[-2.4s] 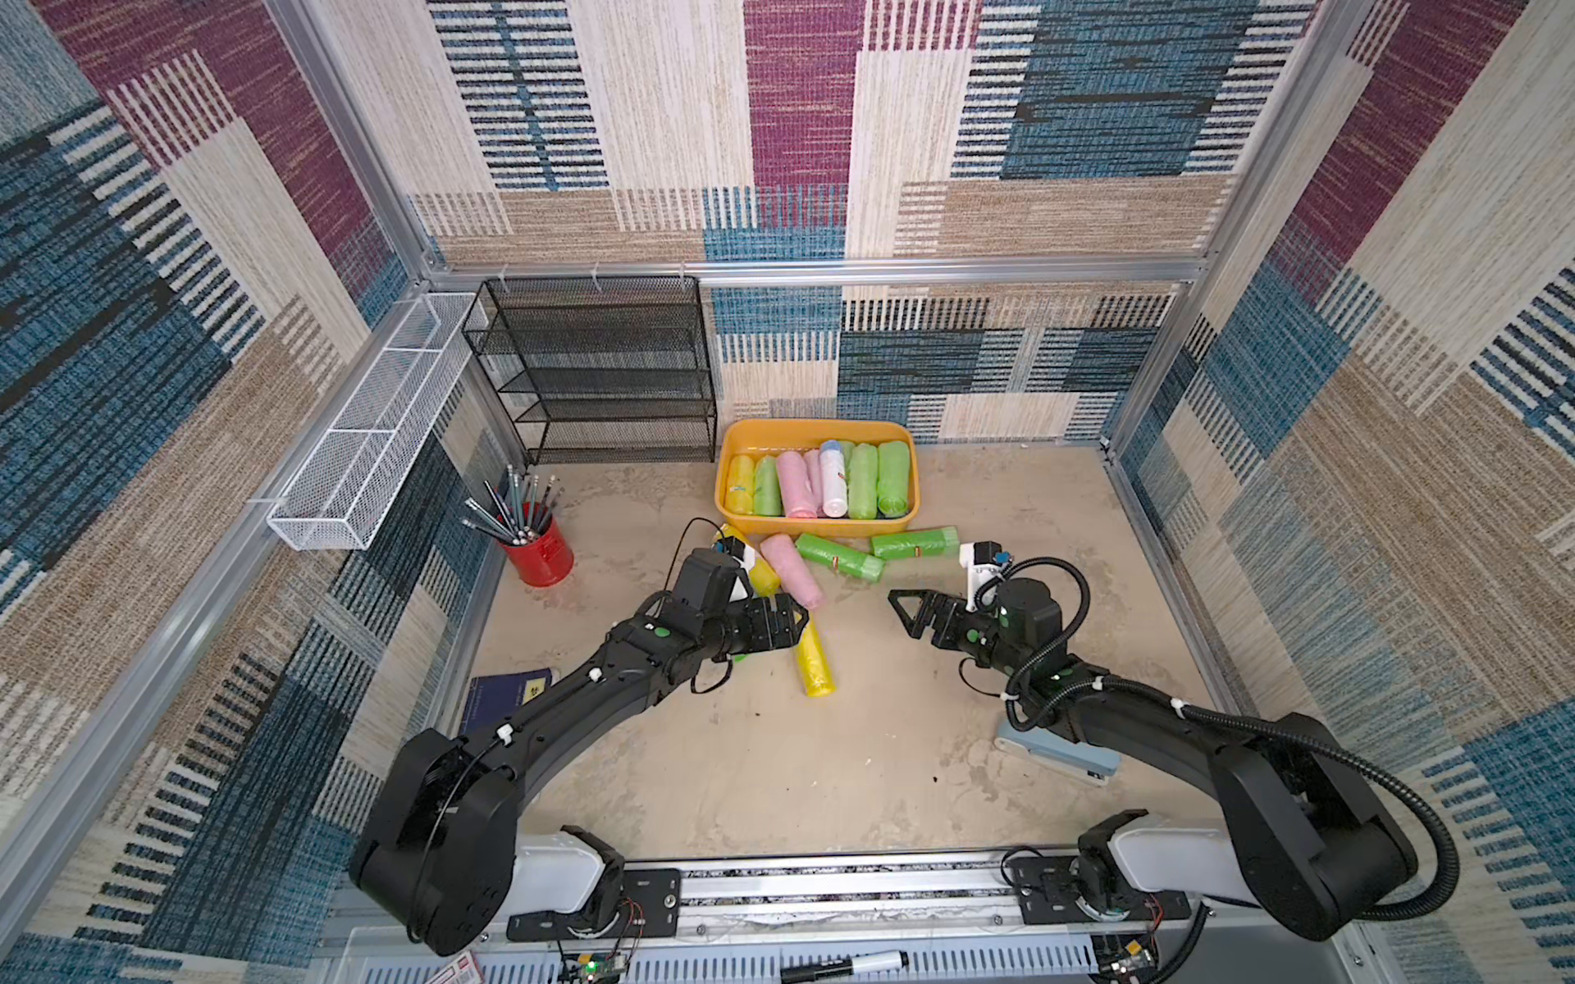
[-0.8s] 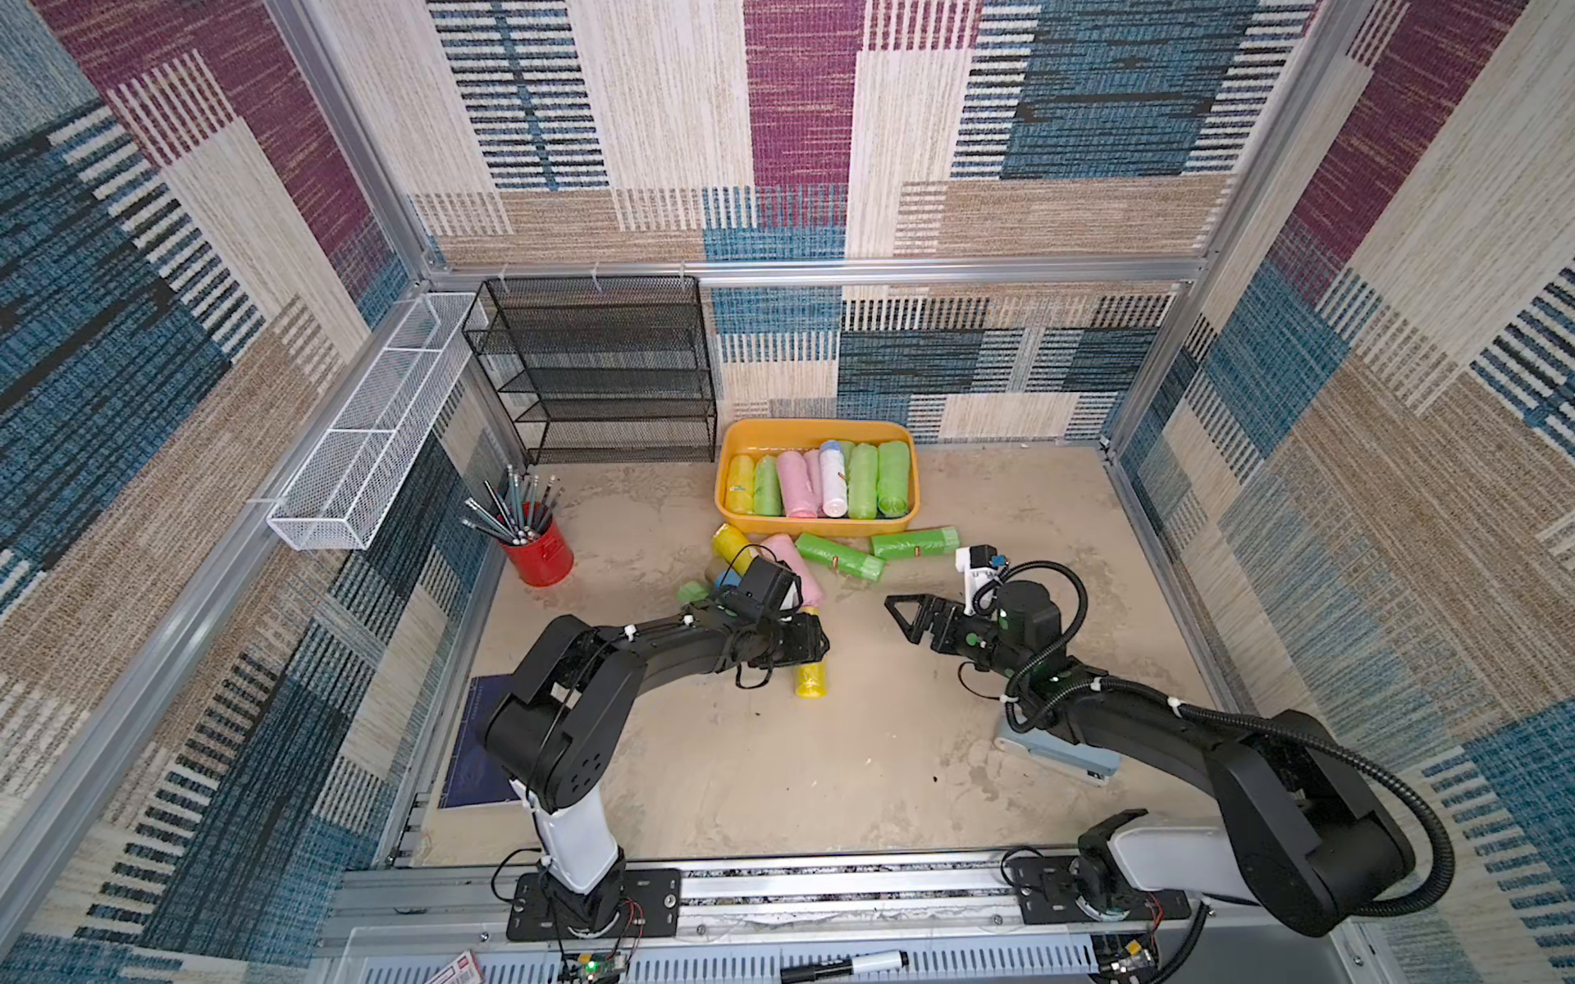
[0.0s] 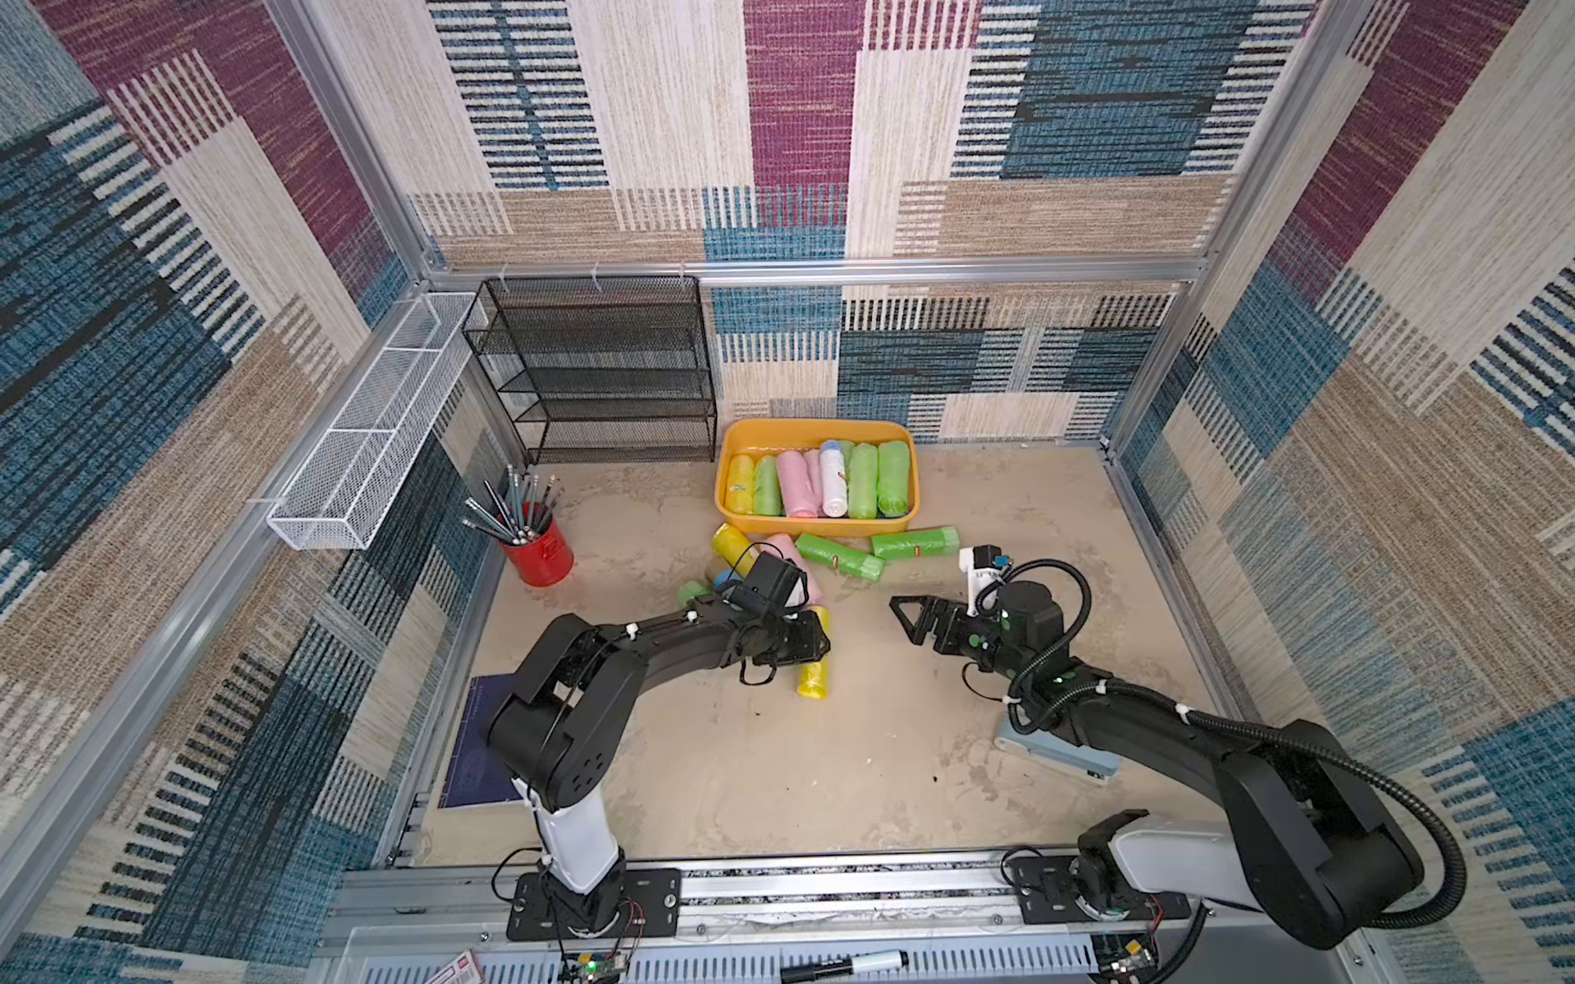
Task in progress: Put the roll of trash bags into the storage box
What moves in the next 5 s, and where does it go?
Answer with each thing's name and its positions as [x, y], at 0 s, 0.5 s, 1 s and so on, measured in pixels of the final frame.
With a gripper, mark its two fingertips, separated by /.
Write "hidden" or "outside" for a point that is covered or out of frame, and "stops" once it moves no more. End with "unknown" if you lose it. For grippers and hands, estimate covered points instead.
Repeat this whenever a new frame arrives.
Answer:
yellow trash bag roll: [815, 654] [817, 655] [819, 646] [817, 623] [801, 581] [778, 513] [777, 478] stops
robot's left gripper: [808, 650]/[830, 647] [811, 650]/[830, 647] [812, 644]/[832, 641] [817, 623]/[836, 620] [795, 577]/[815, 573] [770, 509]/[790, 505] [768, 476]/[788, 473] [768, 473]/[797, 469] [763, 462]/[801, 457] [743, 491]/[785, 487] [719, 534]/[765, 529]

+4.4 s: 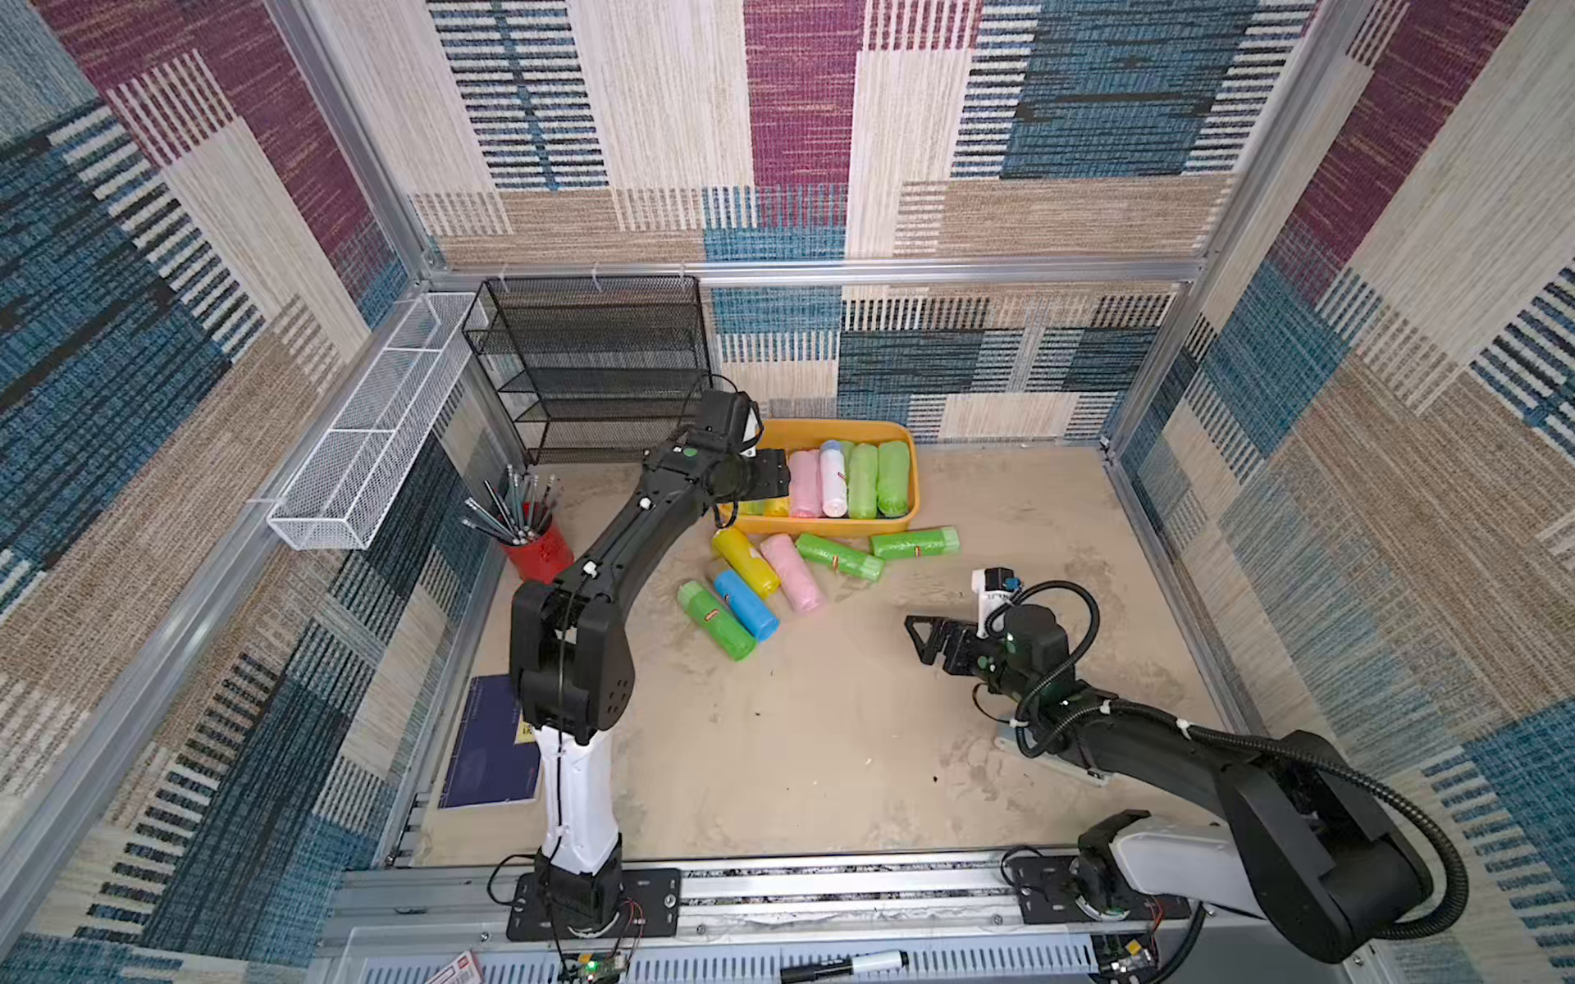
green trash bag roll: [716, 620] [716, 620] [716, 620] [716, 620] [716, 620] [717, 619] [719, 616] [711, 619] [711, 614] [713, 606] [734, 569]
robot's left gripper: [749, 481]/[790, 476] [724, 520]/[770, 516] [699, 568]/[755, 562] [677, 586]/[737, 576] [670, 606]/[731, 596] [665, 628]/[721, 618] [682, 626]/[724, 610] [696, 623]/[727, 610] [705, 620]/[721, 613] [708, 601]/[725, 594] [726, 563]/[743, 557]
robot's right gripper: [907, 621]/[951, 627] [905, 619]/[947, 621] [903, 598]/[946, 597] [908, 594]/[945, 597] [908, 591]/[944, 597] [902, 587]/[939, 595] [900, 590]/[937, 601] [895, 591]/[931, 604] [891, 592]/[925, 606] [880, 588]/[910, 604] [882, 593]/[911, 609]

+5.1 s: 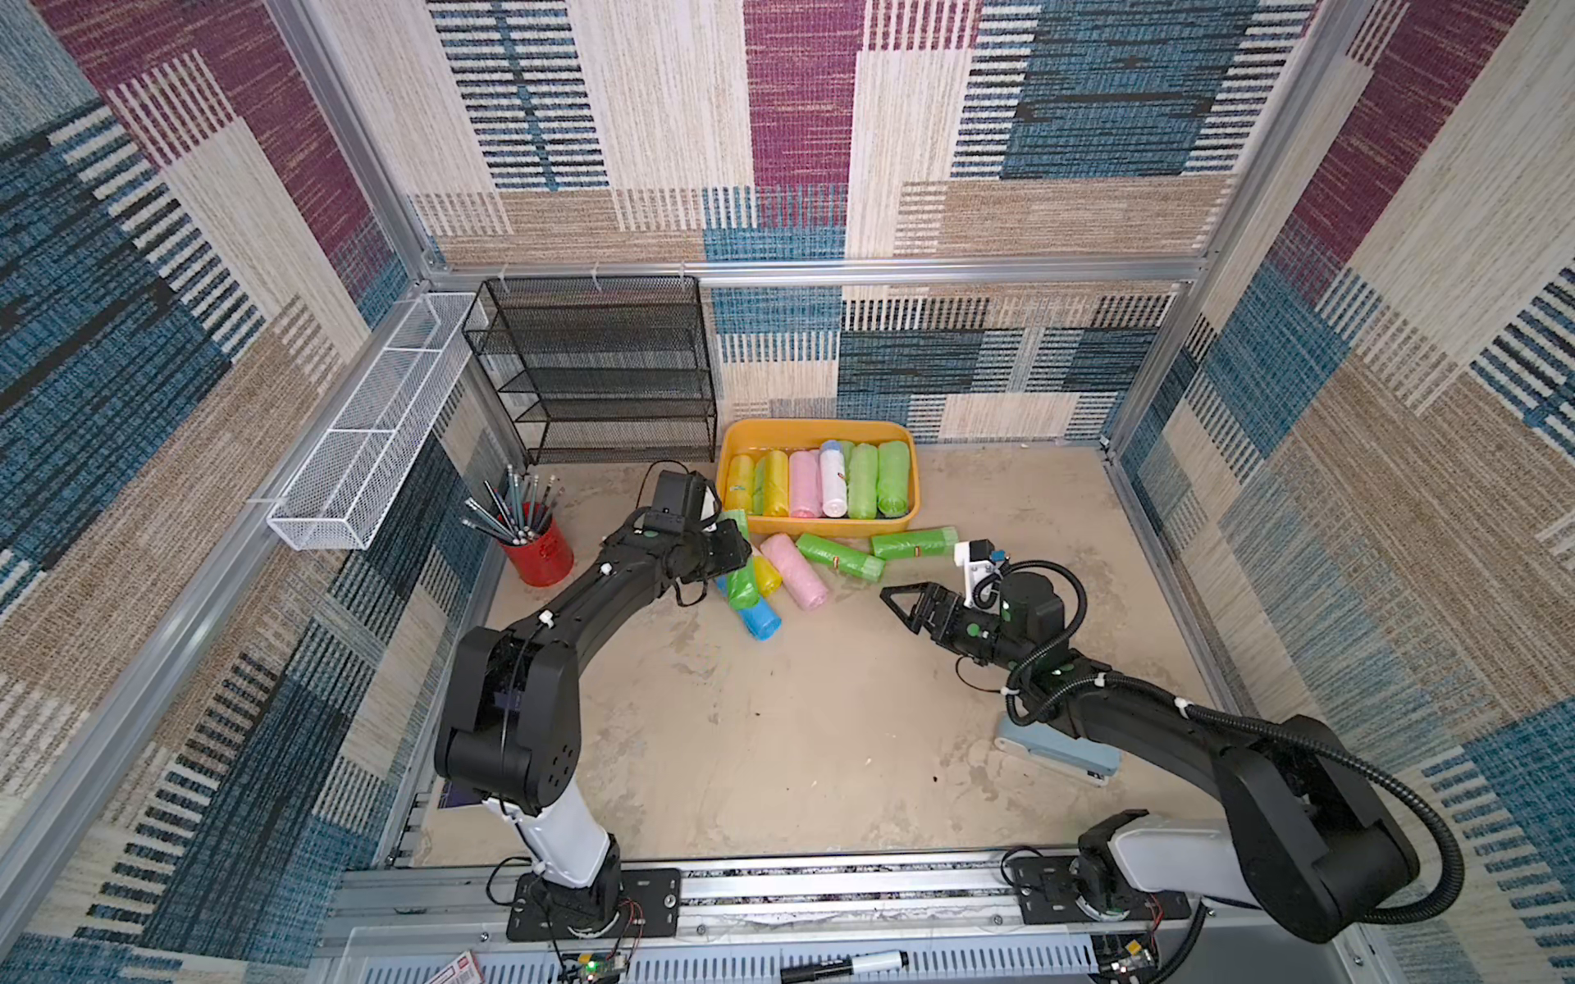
green trash bag roll: [738, 561] [756, 507] [763, 482] stops
robot's left gripper: [734, 555]/[750, 549] [750, 503]/[767, 499] [759, 480]/[775, 478] [751, 470]/[767, 469] [748, 467]/[770, 467] [733, 463]/[777, 462] [733, 504]/[763, 502] [740, 515]/[763, 513] [737, 497]/[760, 496] [711, 530]/[761, 524] [648, 593]/[712, 583]
robot's right gripper: [882, 594]/[911, 610] [883, 595]/[912, 610] [882, 599]/[911, 615] [879, 599]/[909, 614] [878, 589]/[913, 601] [884, 593]/[923, 604] [890, 599]/[929, 610] [889, 602]/[929, 614] [891, 599]/[931, 612] [877, 592]/[921, 598] [822, 588]/[868, 587]

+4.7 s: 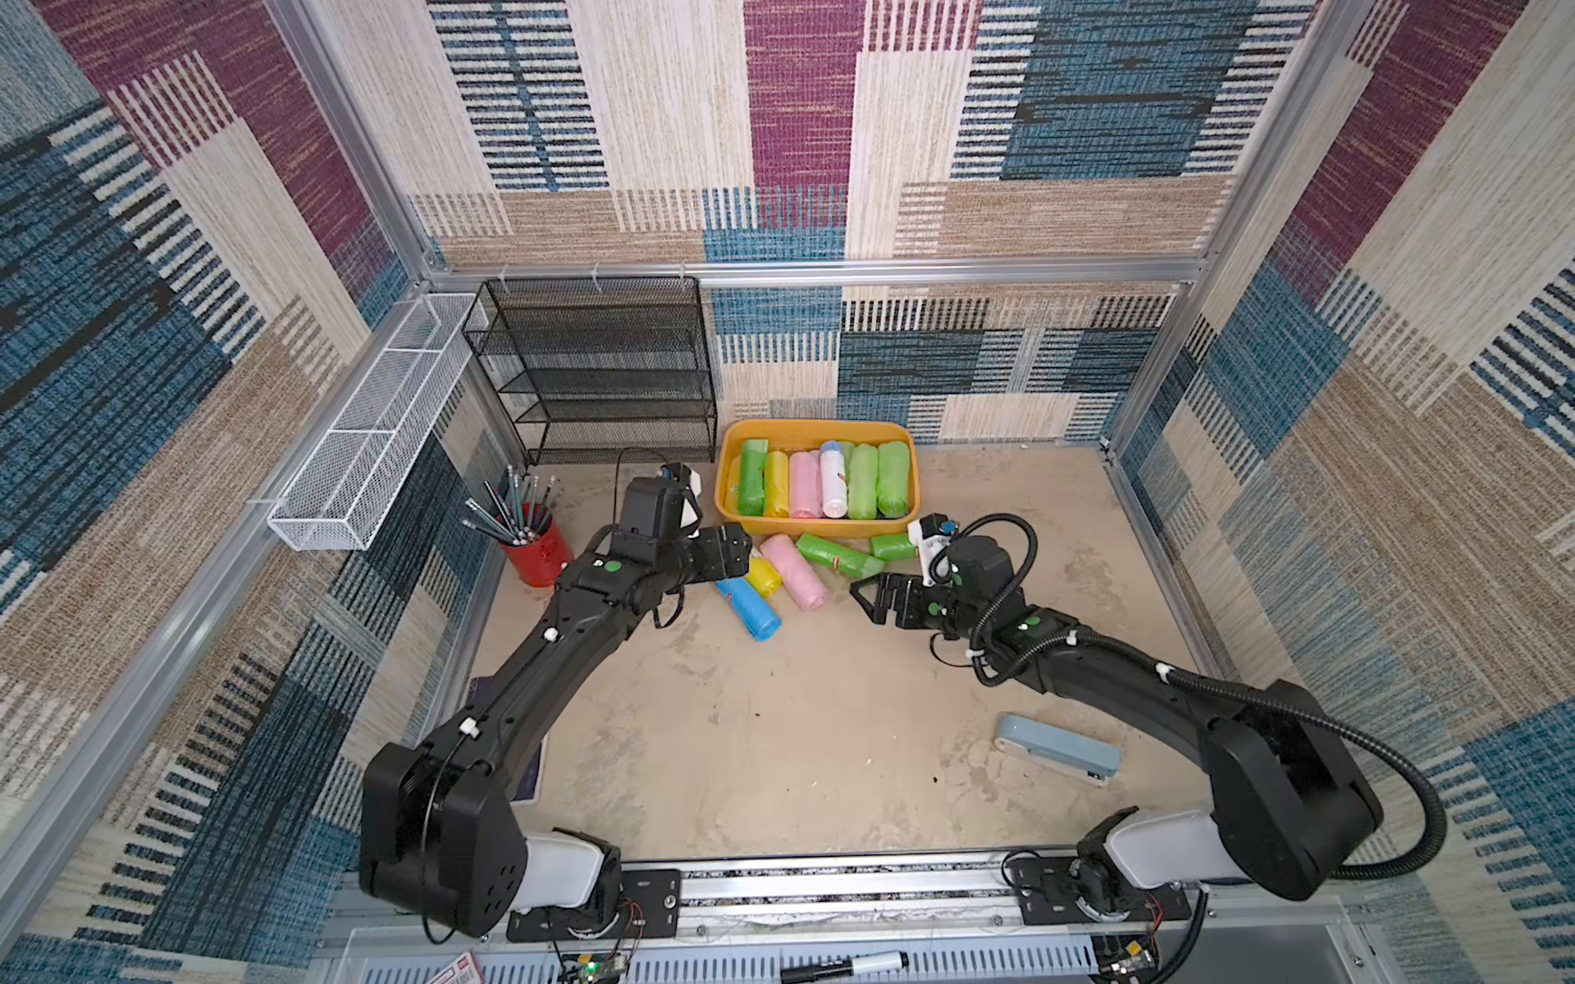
blue trash bag roll: [746, 603] [746, 603] [746, 603] [746, 603] [746, 603] [748, 605] [751, 604] [751, 595] [771, 554] [791, 513] [851, 475]
robot's left gripper: [693, 549]/[749, 541] [629, 615]/[694, 601] [625, 635]/[689, 617] [622, 646]/[686, 626] [620, 649]/[684, 628] [620, 648]/[684, 627] [624, 651]/[686, 631] [636, 651]/[697, 633] [665, 620]/[721, 600] [665, 590]/[724, 569] [675, 563]/[734, 543]
robot's right gripper: [852, 587]/[897, 590] [799, 587]/[842, 584] [757, 605]/[790, 598] [740, 621]/[773, 611] [743, 624]/[773, 614] [745, 626]/[766, 619] [751, 632]/[769, 627] [748, 618]/[767, 615] [741, 584]/[760, 583] [777, 533]/[795, 534] [843, 492]/[860, 495]

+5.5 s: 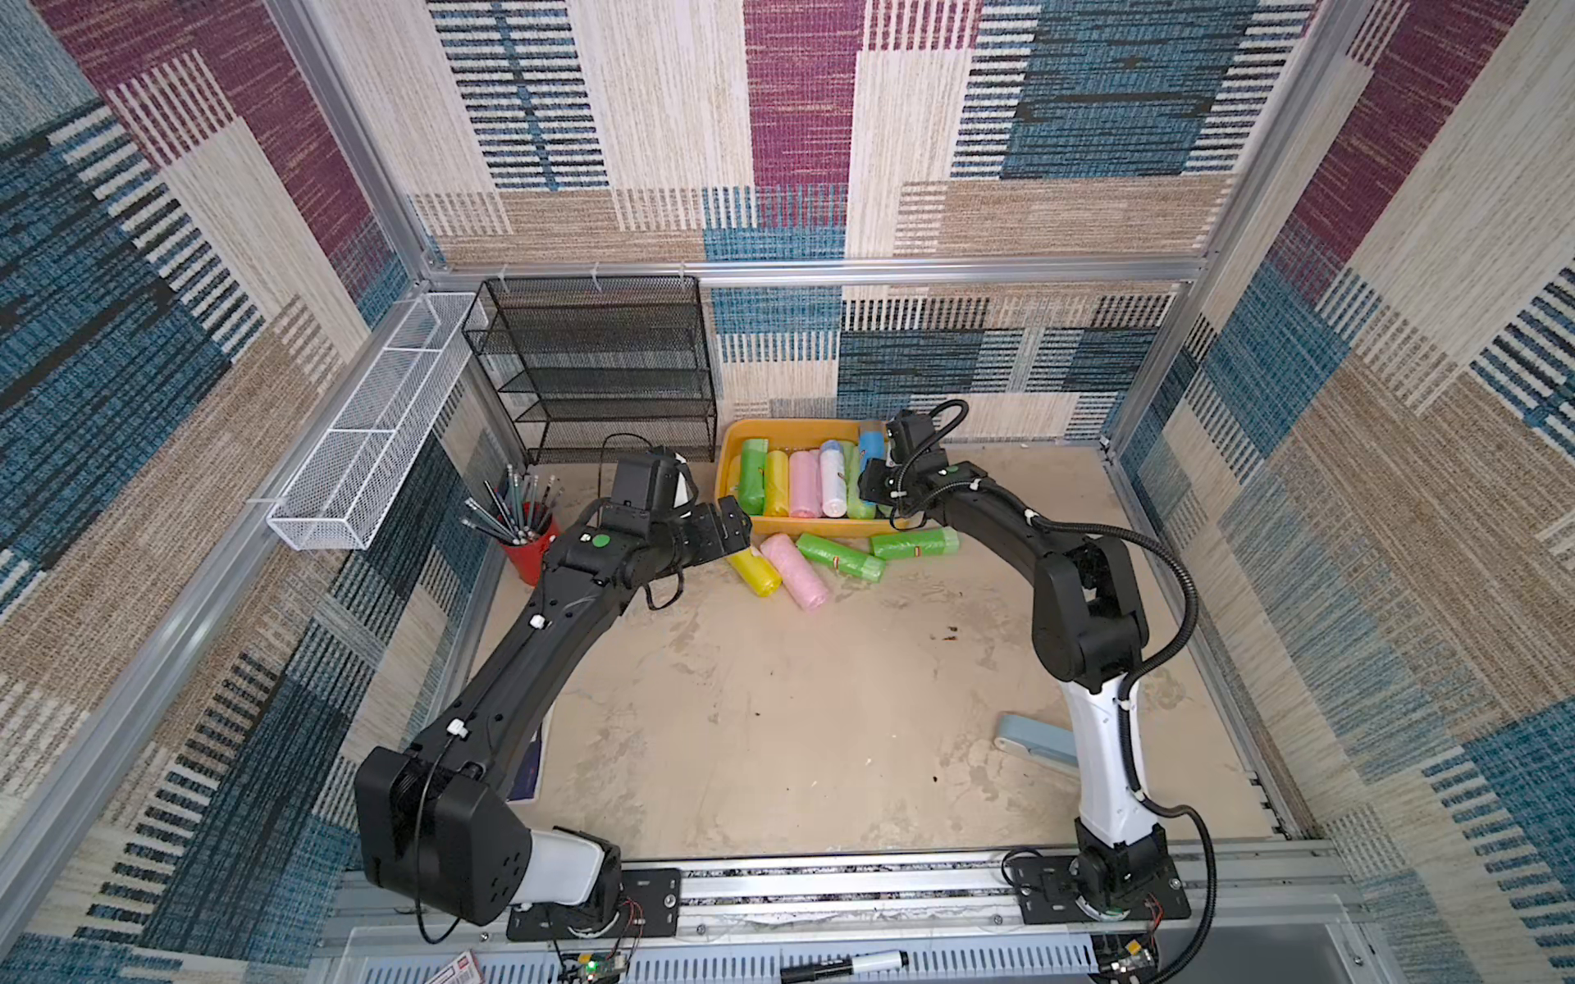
robot's left gripper: [691, 544]/[749, 523] [697, 536]/[756, 519] [705, 547]/[758, 531] [721, 551]/[769, 537] [726, 571]/[772, 559] [722, 574]/[763, 563] [717, 572]/[755, 560] [718, 577]/[747, 568] [721, 585]/[742, 578] [725, 577]/[746, 570] [730, 554]/[751, 547]
robot's right gripper: [859, 479]/[883, 484] [856, 477]/[907, 488] [870, 491]/[921, 500] [884, 514]/[935, 523] [885, 511]/[935, 518] [882, 518]/[930, 526] [881, 531]/[928, 541] [883, 540]/[930, 550] [882, 545]/[926, 557] [882, 541]/[926, 556] [874, 528]/[913, 548]

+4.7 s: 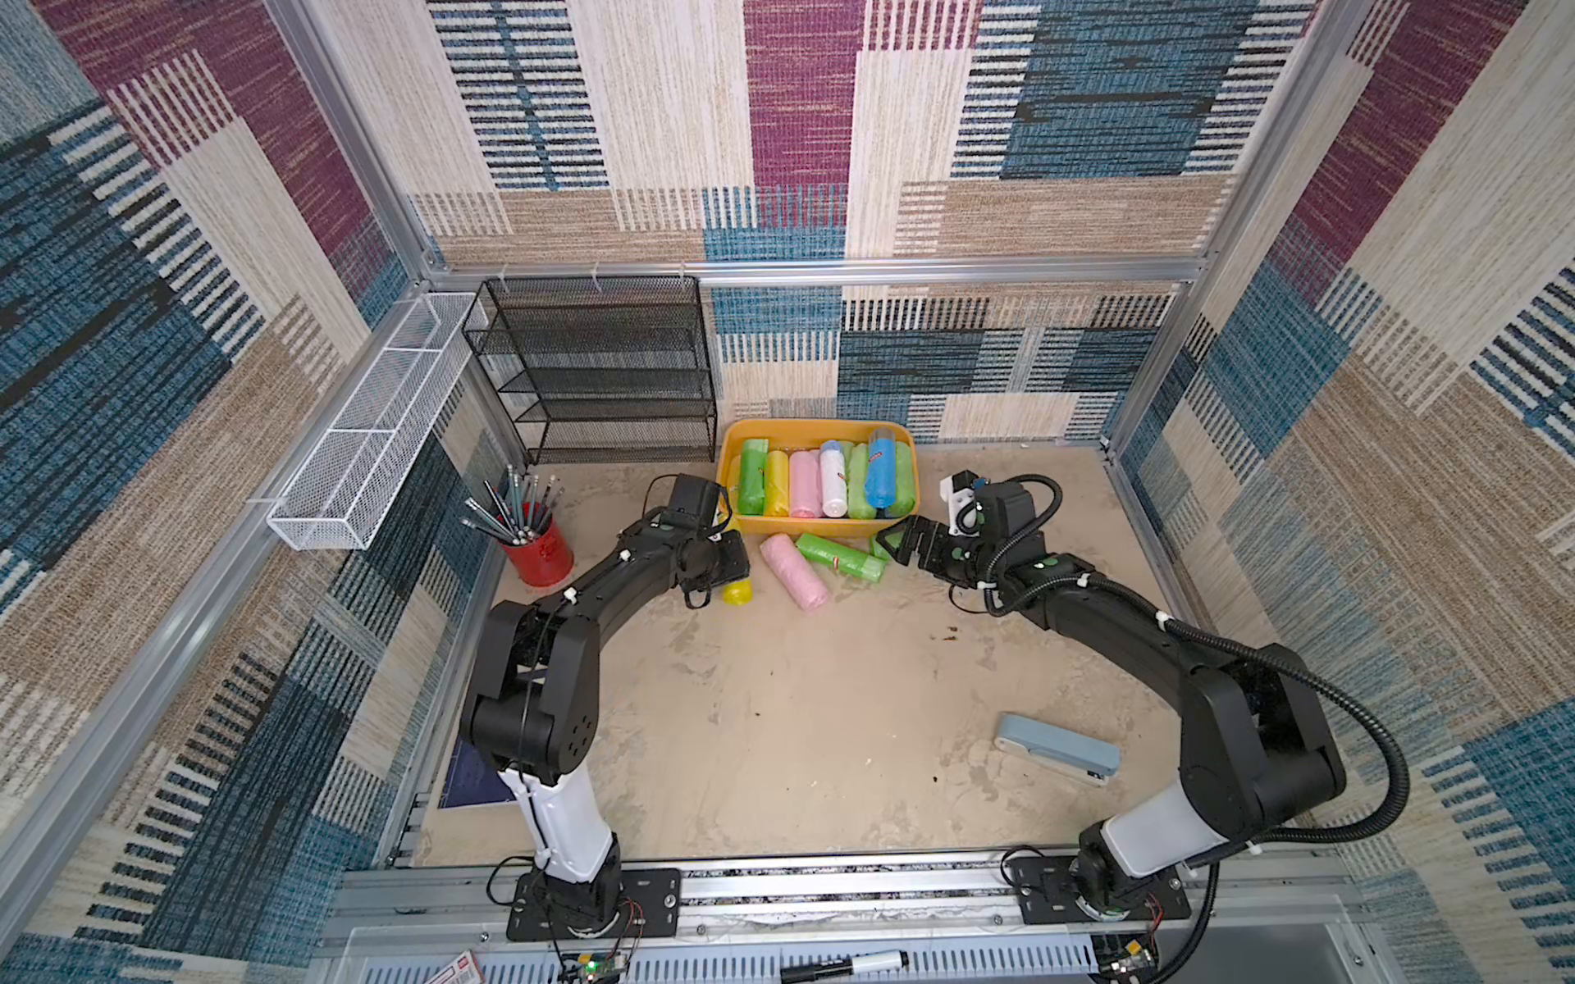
yellow trash bag roll: [731, 561] [738, 523] [751, 483] [778, 463] [801, 456] [808, 458] [815, 463] stops
robot's left gripper: [727, 571]/[748, 565] [733, 533]/[754, 526] [746, 494]/[767, 486] [774, 477]/[794, 471] [797, 464]/[817, 458] [807, 469]/[826, 465] [808, 468]/[834, 462] [794, 450]/[842, 438] [771, 452]/[824, 440] [727, 497]/[785, 486] [700, 559]/[758, 546]
robot's right gripper: [879, 536]/[921, 553] [873, 521]/[911, 542] [877, 515]/[916, 538] [886, 520]/[927, 543] [893, 529]/[933, 551] [898, 540]/[940, 560] [899, 552]/[943, 573] [902, 547]/[947, 567] [899, 529]/[944, 546] [885, 483]/[935, 493] [839, 462]/[890, 461]

